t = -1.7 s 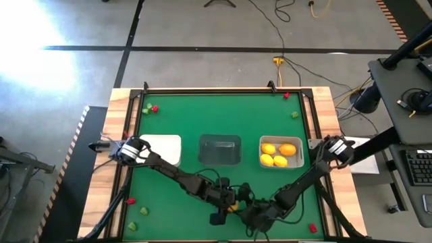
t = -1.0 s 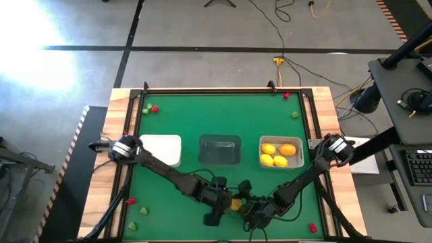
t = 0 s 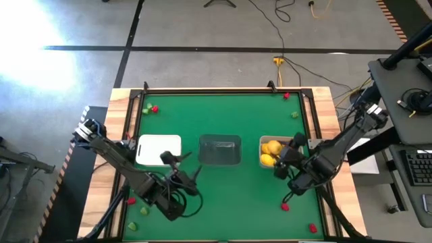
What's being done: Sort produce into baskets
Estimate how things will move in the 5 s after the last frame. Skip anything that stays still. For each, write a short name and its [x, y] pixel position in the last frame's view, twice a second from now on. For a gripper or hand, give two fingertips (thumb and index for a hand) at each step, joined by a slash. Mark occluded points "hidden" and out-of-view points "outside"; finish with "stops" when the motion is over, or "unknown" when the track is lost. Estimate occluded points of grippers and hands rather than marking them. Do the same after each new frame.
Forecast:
robot's left gripper: [193, 152]/[201, 163] [183, 148]/[192, 158] [183, 147]/[192, 157] [187, 142]/[197, 152] [239, 167]/[238, 178] [240, 165]/[239, 175] [241, 170]/[240, 181] [219, 161]/[218, 172] [203, 176]/[199, 187] [199, 174]/[196, 185] [198, 162]/[198, 173]
robot's right gripper: [272, 152]/[277, 142] [275, 151]/[280, 142] [278, 153]/[285, 143] [270, 167]/[277, 155] [290, 212]/[297, 201] [285, 212]/[290, 204] [283, 210]/[286, 204] [278, 209]/[280, 206] [236, 177]/[237, 174] [223, 156]/[223, 152] [224, 158]/[225, 149]

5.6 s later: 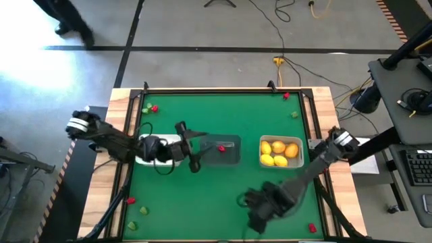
red strawberry: [313, 228] [313, 228] [312, 229] [311, 231] hidden hidden hidden hidden hidden [230, 151] [230, 151]
robot's left gripper: [209, 134]/[213, 145] [228, 122]/[233, 132] [226, 117]/[231, 127] [224, 117]/[230, 127] [221, 115]/[227, 124] [201, 139]/[201, 151] [186, 140]/[186, 152] stops
robot's right gripper: [253, 214]/[257, 204] [298, 238]/[307, 229] [308, 238]/[316, 229] [311, 236]/[317, 228] [304, 236]/[306, 234] [244, 191]/[245, 189] [225, 150]/[226, 148] [229, 149]/[230, 146] [225, 150]/[227, 144] [257, 108]/[264, 104] [280, 97]/[287, 98]

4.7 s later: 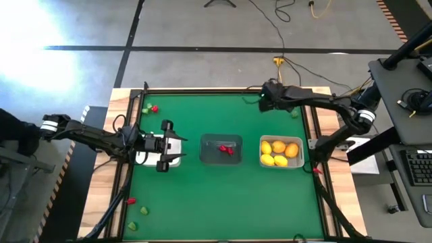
red strawberry: hidden hidden hidden hidden hidden hidden hidden [236, 122] hidden hidden [221, 146]
robot's left gripper: [187, 142]/[186, 153] [187, 141]/[187, 153] [188, 142]/[187, 153] [188, 142]/[187, 153] [188, 142]/[187, 154] [189, 143]/[187, 154] [189, 143]/[188, 154] [190, 148]/[188, 159] [189, 146]/[187, 157] [190, 138]/[189, 149] [203, 119]/[206, 128]
robot's right gripper: [272, 102]/[280, 101] [282, 95]/[289, 96] [280, 94]/[286, 96] [280, 99]/[284, 100] [276, 103]/[282, 104] [277, 101]/[281, 102] [262, 90]/[265, 89] [227, 143]/[228, 141] [225, 153]/[226, 150] [232, 146]/[236, 137] [270, 115]/[275, 108]

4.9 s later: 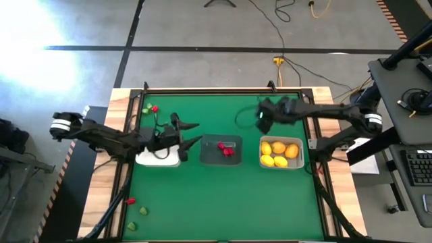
green strawberry: hidden [294, 115] [294, 115] [294, 115] [285, 113] hidden hidden hidden [207, 120] [207, 120] hidden
robot's left gripper: [200, 125]/[202, 135] [211, 97]/[214, 105] [207, 77]/[211, 83] [202, 57]/[208, 63] [187, 53]/[193, 60] [174, 81]/[179, 88] [179, 98]/[183, 105] [189, 104]/[193, 111] [208, 104]/[210, 112] [206, 111]/[205, 120] [208, 117]/[207, 125]
robot's right gripper: [266, 117]/[272, 111] [286, 118]/[291, 109] [294, 116]/[297, 106] [295, 121]/[298, 114] [285, 118]/[287, 115] [242, 114]/[245, 112] [219, 121]/[222, 120] [210, 120]/[216, 117] [226, 104]/[233, 97] [239, 90]/[249, 83] [242, 94]/[252, 87]

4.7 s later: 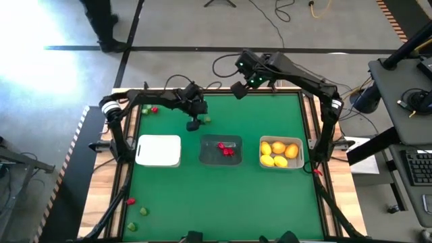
green strawberry: [207, 120] hidden hidden hidden hidden hidden hidden [157, 159] stops
robot's left gripper: [207, 114]/[206, 123] [208, 117]/[207, 124] [206, 119]/[206, 121] [192, 118]/[193, 120] [177, 139]/[179, 140] [162, 148]/[164, 149] [156, 157]/[159, 159] [157, 154]/[162, 157] [151, 100]/[157, 102] [154, 95]/[161, 96] [150, 95]/[156, 95]
robot's right gripper: [240, 90]/[251, 83] [243, 97]/[253, 90] [241, 93]/[249, 85] [233, 78]/[240, 68] [225, 75]/[231, 66] [224, 82]/[229, 72] [220, 79]/[225, 71] [218, 75]/[225, 67] [219, 68]/[227, 61] [228, 85]/[235, 76] [234, 82]/[241, 72]

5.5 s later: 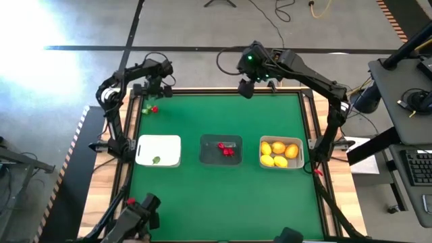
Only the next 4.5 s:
green strawberry: [149, 106] [149, 106] [149, 106] [164, 103] [163, 104] [162, 105] [161, 105] [162, 106] hidden hidden
red strawberry: [155, 109] [155, 109] [157, 109] [164, 110] [165, 111] [165, 111] [165, 111] [165, 111] hidden hidden
hand on the left: [146, 236]/[140, 230] [151, 231]/[143, 227] [156, 231]/[149, 228] [164, 232]/[157, 228] [165, 232]/[157, 227] [164, 233]/[156, 229] [164, 232]/[156, 230] [165, 233]/[156, 231] outside outside
robot's left gripper: [148, 99]/[154, 99] [148, 101]/[152, 98] [149, 107]/[152, 104] [162, 102]/[166, 99] [162, 100]/[167, 98] [162, 99]/[166, 97] [160, 105]/[164, 101] [160, 111]/[163, 107] [163, 105]/[165, 104] [170, 108]/[172, 108]
robot's right gripper: [241, 83]/[246, 72] [249, 86]/[255, 75] [261, 91]/[268, 81] [262, 91]/[270, 82] [264, 93]/[272, 84] [264, 92]/[272, 84] [264, 92]/[272, 83] [264, 94]/[272, 84] [265, 94]/[272, 84] [250, 89]/[255, 78]

